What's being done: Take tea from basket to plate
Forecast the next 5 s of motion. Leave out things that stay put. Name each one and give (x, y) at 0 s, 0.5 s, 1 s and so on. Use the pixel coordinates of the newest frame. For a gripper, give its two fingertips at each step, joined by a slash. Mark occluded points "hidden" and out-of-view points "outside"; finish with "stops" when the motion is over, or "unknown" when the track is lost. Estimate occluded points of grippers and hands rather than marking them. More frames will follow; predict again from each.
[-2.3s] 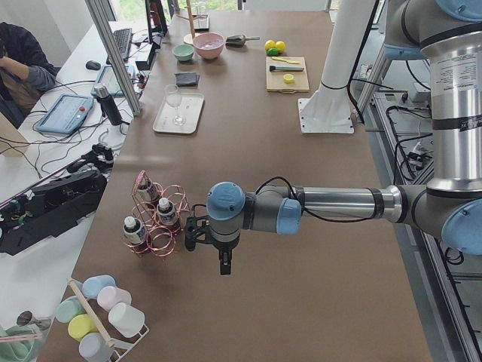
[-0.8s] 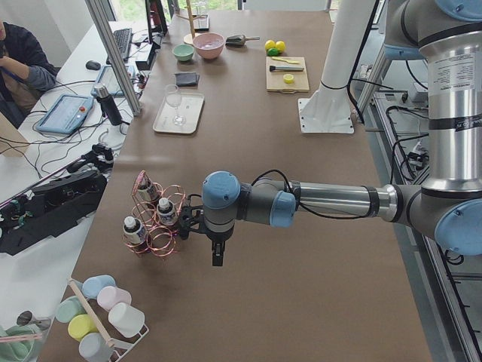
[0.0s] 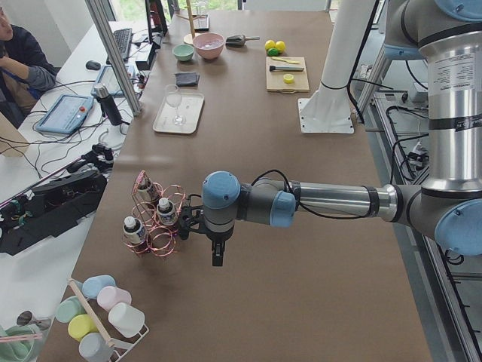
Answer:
left gripper: (218, 266)/(218, 260) (217, 265)/(217, 259) (216, 264)/(216, 258) (214, 261)/(214, 256) (195, 247)/(199, 241) (176, 232)/(183, 226) (158, 215)/(170, 211) (140, 197)/(158, 196) (127, 183)/(149, 185) (131, 183)/(147, 184) (135, 182)/(146, 182)

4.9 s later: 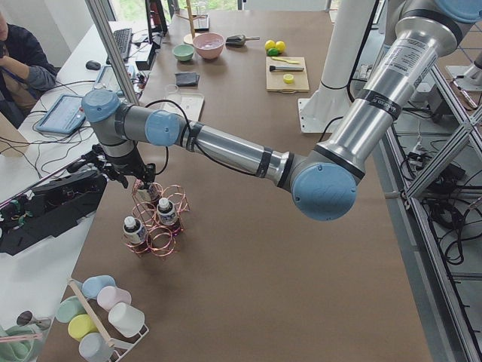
copper wire basket: (158, 217) (163, 210) (167, 202) (174, 186) (188, 154) (213, 127) (235, 104) (239, 103) (243, 102) stops
tea bottle with white cap: (149, 194) (153, 186) (156, 179) (162, 165) (177, 137) (202, 111) (225, 89) (230, 88) (235, 87) stops
tea bottle with white cap: (168, 215) (173, 206) (178, 198) (184, 181) (196, 149) (221, 123) (242, 100) (247, 99) (252, 98) stops
tea bottle with white cap: (136, 234) (142, 226) (148, 219) (155, 202) (170, 169) (198, 141) (223, 116) (228, 114) (233, 112) stops
left gripper: (134, 183)/(146, 183) (138, 174)/(148, 174) (141, 165)/(150, 165) (149, 146)/(157, 145) (169, 110)/(176, 109) (198, 86)/(205, 85) (224, 65)/(231, 65) (231, 64)/(237, 63) (237, 63)/(244, 62) stops
right gripper: outside outside outside outside outside outside outside outside (213, 12)/(215, 9) (219, 29)/(221, 26) (226, 46)/(228, 42)

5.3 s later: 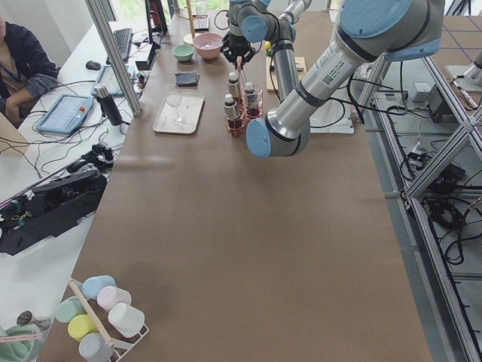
right gripper: (230, 57)/(233, 54) (234, 64)/(236, 59) (238, 70)/(240, 65) (239, 75)/(241, 70) (237, 75)/(238, 70) (235, 76)/(234, 71) (232, 78)/(228, 72) (231, 79)/(227, 73) (232, 78)/(228, 73) (232, 75)/(229, 72) (229, 67)/(226, 64)

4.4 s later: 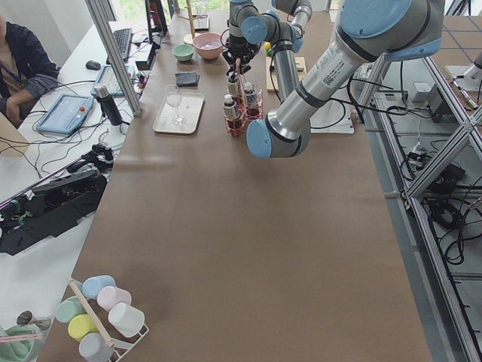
copper wire basket: (243, 105) (243, 105) (243, 105) (243, 105) (240, 105) (232, 107) (225, 108) (213, 121) (198, 142) (184, 163) (172, 183)
tea bottle with white cap: (235, 90) (233, 83) (229, 72) (225, 59) (218, 51) (205, 55) (193, 59) (186, 66) (184, 74) (182, 82) (182, 83)
tea bottle with white cap: (252, 101) (251, 101) (251, 101) (251, 101) (249, 101) (240, 102) (232, 104) (220, 115) (205, 134) (191, 154) (179, 177)
tea bottle with white cap: (233, 115) (233, 115) (233, 115) (233, 115) (230, 115) (222, 116) (213, 118) (202, 133) (188, 157) (173, 181) (155, 202)
left gripper: (235, 67)/(242, 66) (235, 67)/(242, 66) (235, 67)/(242, 66) (235, 67)/(242, 66) (233, 67)/(240, 67) (227, 68)/(234, 67) (220, 68)/(227, 68) (205, 81)/(212, 81) (183, 102)/(190, 101) (163, 123)/(170, 123) (147, 148)/(154, 147)
right gripper: (232, 77)/(229, 73) (230, 69)/(227, 65) (226, 57)/(223, 53) (222, 43)/(218, 40) (215, 33)/(211, 30) (202, 37)/(199, 34) (189, 41)/(186, 38) (182, 49)/(180, 45) (180, 58)/(178, 54) (179, 66)/(176, 62) (181, 68)/(176, 62)

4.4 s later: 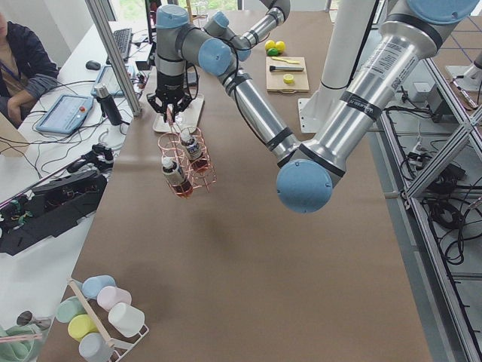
copper wire basket: (187, 158) (174, 179) (161, 200) (153, 214) (152, 215) (152, 215) (152, 213) stops
tea bottle with white cap: (194, 149) (181, 173) (169, 196) (160, 211) (159, 212) (159, 212) (160, 210) stops
tea bottle with white cap: (176, 176) (158, 198) (141, 219) (128, 233) (127, 233) (127, 232) (128, 231) (130, 229) stops
left gripper: (166, 118)/(173, 118) (150, 143)/(157, 142) (134, 168)/(142, 166) (124, 184)/(131, 183) (124, 184)/(132, 183) (125, 185)/(133, 183) (125, 184)/(133, 182) (123, 181)/(136, 180) (114, 173)/(145, 173) (135, 204)/(157, 202) (156, 235)/(168, 231)
right gripper: (178, 66)/(176, 62) (180, 68)/(176, 62) (182, 70)/(176, 62) (190, 69)/(183, 60) (210, 63)/(207, 56) (226, 55)/(226, 49) (231, 37)/(231, 32) (235, 25)/(235, 21) outside outside outside

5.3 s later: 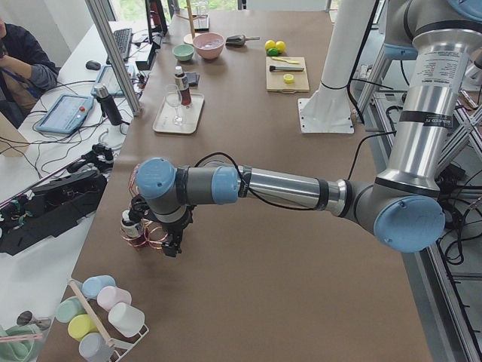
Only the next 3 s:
left gripper: (169, 256)/(176, 250) (184, 261)/(189, 255) (199, 266)/(202, 260) (210, 270)/(211, 264) stops

